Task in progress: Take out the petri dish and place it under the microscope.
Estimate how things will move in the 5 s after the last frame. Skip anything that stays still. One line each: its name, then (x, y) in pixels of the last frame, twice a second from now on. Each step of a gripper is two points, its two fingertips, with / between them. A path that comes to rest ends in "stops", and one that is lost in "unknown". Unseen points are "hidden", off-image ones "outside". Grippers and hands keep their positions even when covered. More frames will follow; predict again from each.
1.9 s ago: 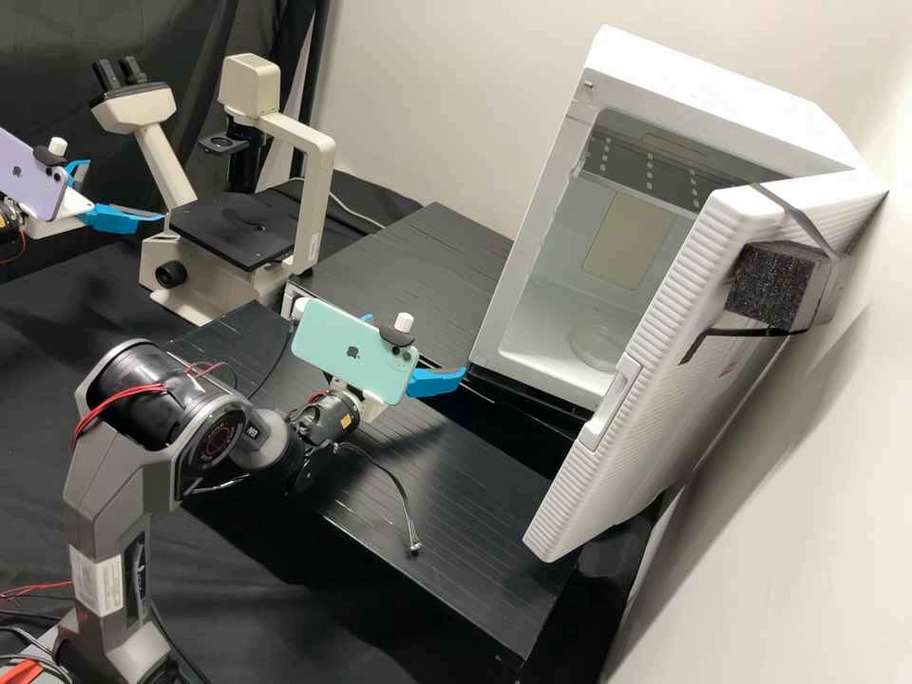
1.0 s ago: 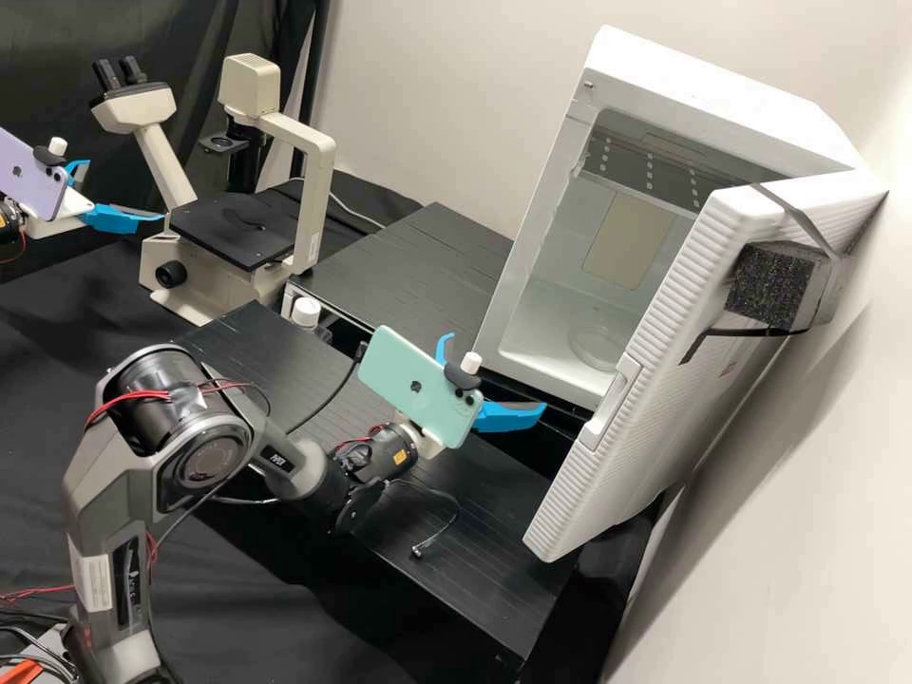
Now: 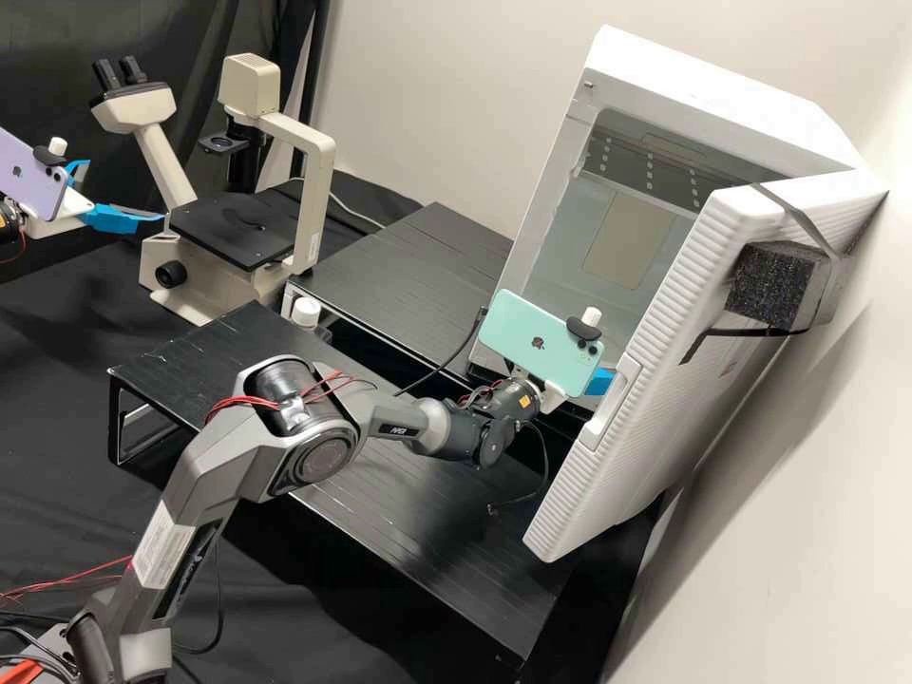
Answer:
clear petri dish: (604, 342) (604, 342) (604, 342) (604, 342) (604, 342) (604, 342) (604, 343) (601, 343) (591, 351) (563, 381) (418, 308)
robot's right gripper: (641, 379)/(548, 317) (640, 382)/(550, 322) (651, 377)/(559, 324) (638, 378)/(550, 325) (624, 366)/(568, 333) (626, 370)/(570, 335) (626, 372)/(571, 336) (622, 374)/(568, 337) (625, 375)/(568, 336) (605, 403)/(547, 355) (496, 345)/(428, 305)

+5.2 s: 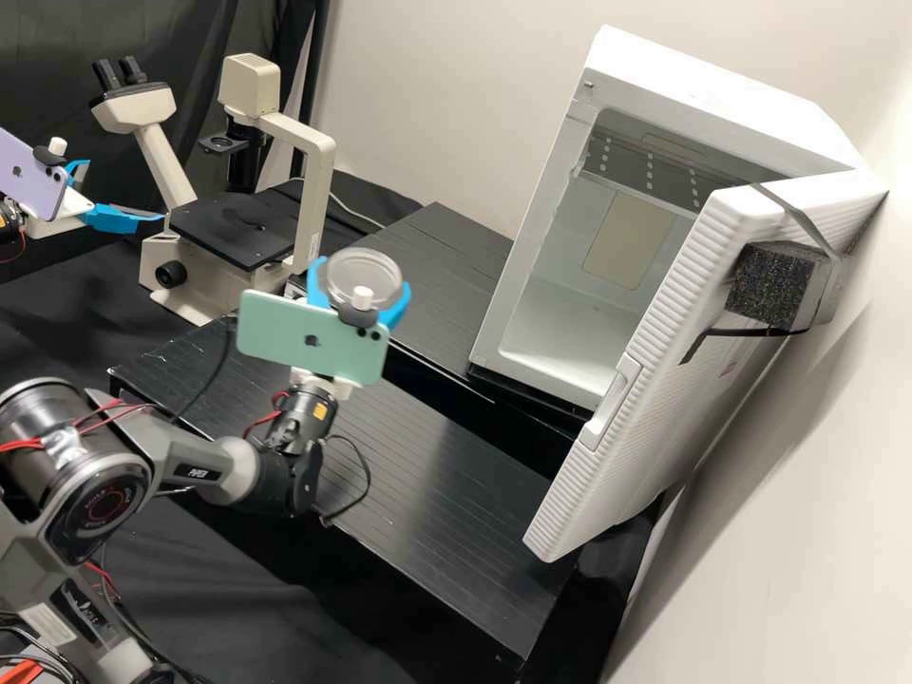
clear petri dish: (361, 279) (287, 256) (230, 235) (238, 221) (230, 212) (234, 208) (237, 211) (238, 214) (244, 215) stops
robot's right gripper: (413, 297)/(338, 271) (301, 231)/(222, 219) (282, 226)/(210, 211) (282, 230)/(216, 217) (277, 215)/(214, 204) (279, 221)/(218, 211) (270, 225)/(211, 215) (286, 237)/(194, 219) (293, 238)/(202, 222) (288, 230)/(190, 211) (323, 217)/(213, 196)

